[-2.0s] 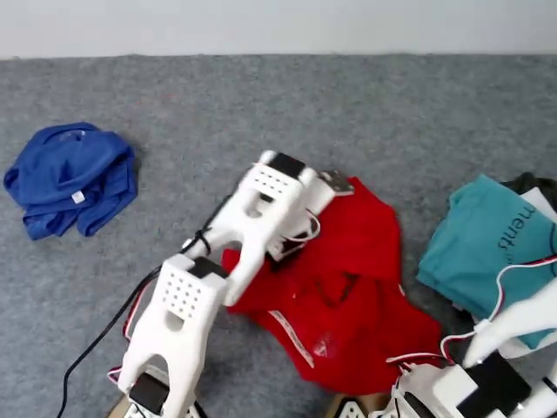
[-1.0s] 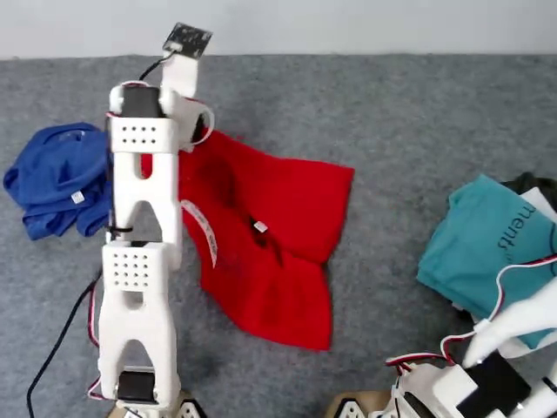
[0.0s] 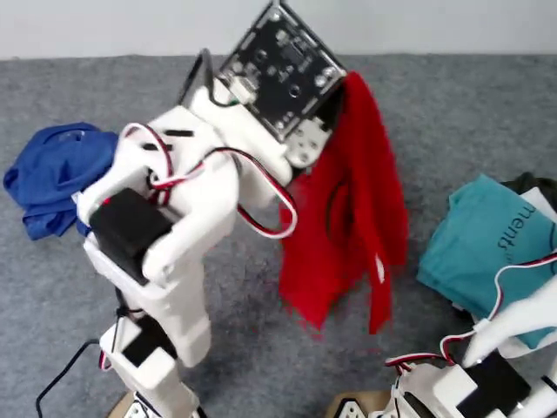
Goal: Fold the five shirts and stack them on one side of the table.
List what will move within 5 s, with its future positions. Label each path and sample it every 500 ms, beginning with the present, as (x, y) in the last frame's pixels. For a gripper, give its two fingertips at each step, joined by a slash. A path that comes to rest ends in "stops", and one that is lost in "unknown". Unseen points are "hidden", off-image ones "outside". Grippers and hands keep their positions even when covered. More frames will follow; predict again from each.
red shirt: (344, 213) (331, 222) (284, 169) (280, 171) (303, 210) (308, 218) (305, 222) stops
left gripper: (335, 85)/(346, 91) (301, 89)/(309, 94) (264, 55)/(274, 72) (264, 55)/(274, 70) (290, 76)/(299, 83) (294, 80)/(303, 85) (261, 94)/(298, 100) (228, 152)/(259, 165) (232, 199)/(255, 213) stops
right gripper: outside outside outside outside outside outside (487, 239)/(513, 248) (362, 289)/(387, 275) (312, 315)/(336, 299) (313, 334)/(336, 312) (311, 335)/(334, 314)

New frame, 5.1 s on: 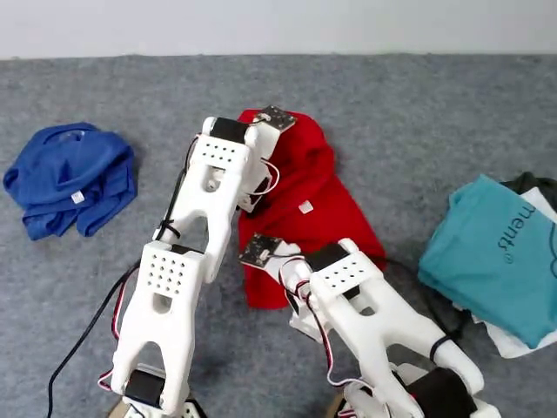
red shirt: (304, 219) (304, 219) (303, 219) (298, 209) (304, 197) (327, 187) (354, 179) (373, 188) (376, 192) stops
left gripper: (235, 200)/(256, 214) (235, 200)/(256, 214) (235, 200)/(256, 214) (235, 200)/(256, 214) (233, 177)/(256, 190) (228, 195)/(253, 209) (228, 239)/(254, 256) (321, 276)/(336, 299) (335, 276)/(349, 297) (343, 291)/(355, 312) (349, 304)/(356, 316)
right gripper: (310, 333)/(332, 312) (316, 319)/(330, 307) (322, 305)/(329, 300) (353, 248)/(360, 242) (390, 217)/(399, 211) (439, 186)/(450, 181) (495, 147)/(507, 144) (536, 164)/(547, 163) (541, 172)/(553, 170) stops

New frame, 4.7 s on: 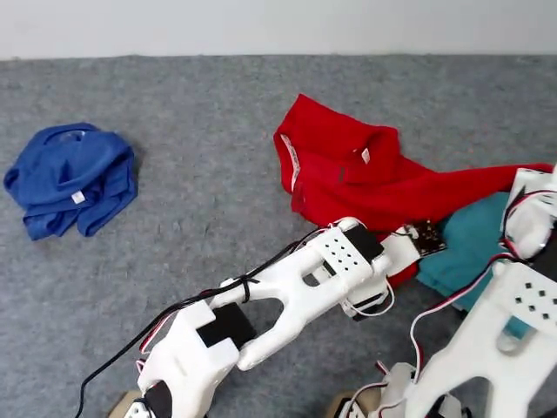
red shirt: (376, 192) (376, 192) (376, 189) (376, 187) (354, 178) (351, 176) (309, 199) (242, 232) (196, 252) (200, 248) (203, 244)
left gripper: (346, 298)/(358, 320) (350, 307)/(355, 314) (332, 279)/(338, 285) (315, 250)/(321, 255) (270, 187)/(277, 191) (220, 124)/(230, 129) (129, 100)/(142, 111) (38, 118)/(49, 135) (0, 154)/(0, 170) (0, 141)/(0, 158) (0, 128)/(0, 145)
right gripper: (541, 172)/(553, 170) (540, 175)/(551, 173) (536, 179)/(547, 177) (532, 182)/(544, 180) (498, 178)/(509, 176) (492, 170)/(504, 168) (504, 154)/(518, 145) (510, 146)/(523, 131) (497, 158)/(510, 143) (487, 162)/(501, 149) (477, 166)/(491, 155)

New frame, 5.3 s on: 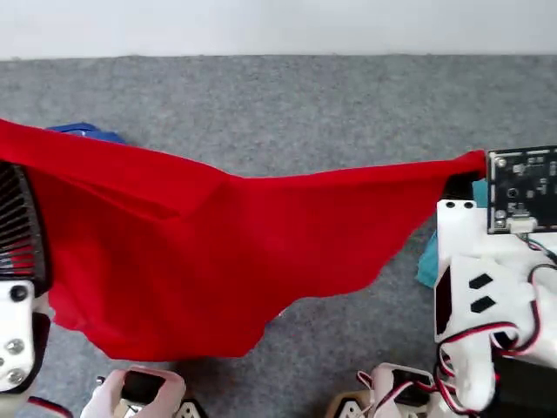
red shirt: (205, 242) (213, 251) (239, 239) (254, 187) (262, 195) (263, 199) (259, 201) (259, 215) (258, 228) (257, 241) (257, 250)
left gripper: (0, 120)/(0, 138) (0, 159)/(0, 176) (40, 91)/(57, 113) (100, 17)/(117, 28) (157, 51)/(166, 56) (153, 58)/(162, 62) (154, 55)/(164, 59) (153, 93)/(162, 96) (149, 144)/(157, 147) (144, 198)/(152, 202) (139, 262)/(146, 266)
right gripper: (472, 169)/(486, 159) (479, 178)/(493, 164) (468, 154)/(481, 147) (428, 103)/(438, 99) (408, 95)/(416, 93) (392, 95)/(401, 92) (379, 121)/(388, 119) (377, 149)/(386, 145) (377, 184)/(386, 181) (378, 222)/(386, 219) (378, 246)/(386, 244)

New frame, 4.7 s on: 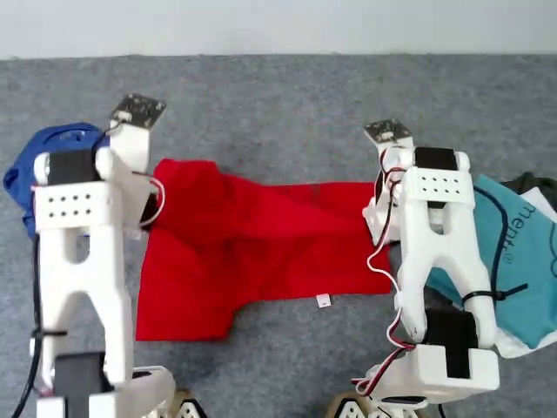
left gripper: (142, 220)/(150, 224) (137, 289)/(144, 293) (138, 322)/(144, 327) (138, 329)/(145, 334) (138, 335)/(146, 341) (134, 337)/(145, 346) (124, 334)/(144, 349) stops
right gripper: (378, 237)/(386, 234) (378, 253)/(386, 250) (377, 263)/(385, 259) (375, 271)/(383, 267) (373, 278)/(381, 274) (371, 284)/(383, 278) (367, 288)/(388, 277) (361, 286)/(385, 272) (360, 237)/(385, 226) (365, 207)/(387, 201) (379, 205)/(395, 201)

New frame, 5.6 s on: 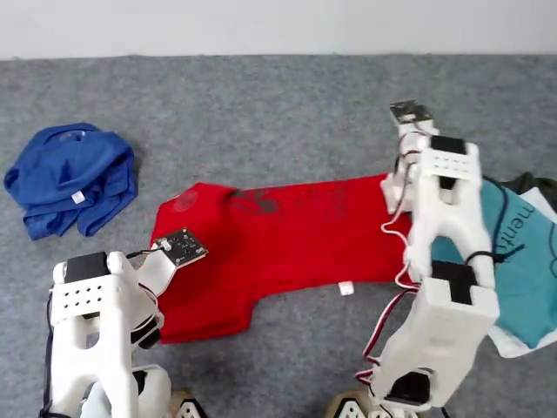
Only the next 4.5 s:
left gripper: (125, 333)/(144, 348) (120, 258)/(144, 269) (138, 206)/(163, 213) (166, 199)/(187, 205) (170, 196)/(190, 202) (188, 188)/(208, 196) (199, 191)/(215, 198) (196, 197)/(207, 201) (191, 199)/(198, 202) (181, 198)/(188, 200)
right gripper: (397, 202)/(405, 201) (401, 213)/(409, 212) (403, 219)/(411, 219) stops

